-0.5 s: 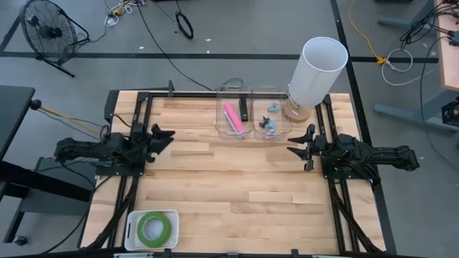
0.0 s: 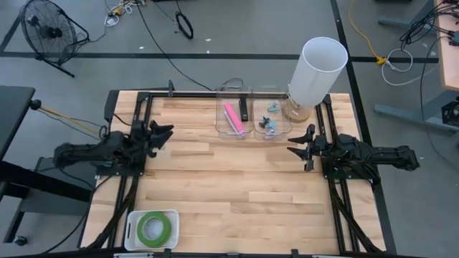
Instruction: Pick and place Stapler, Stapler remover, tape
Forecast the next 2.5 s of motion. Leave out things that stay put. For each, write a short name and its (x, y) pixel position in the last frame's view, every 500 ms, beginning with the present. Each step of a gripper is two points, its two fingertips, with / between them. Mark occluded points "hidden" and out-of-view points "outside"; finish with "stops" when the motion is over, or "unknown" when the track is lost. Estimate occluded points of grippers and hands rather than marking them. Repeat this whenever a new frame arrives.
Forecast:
robot's left gripper: (173, 126)/(172, 132) (180, 140)/(179, 149) stops

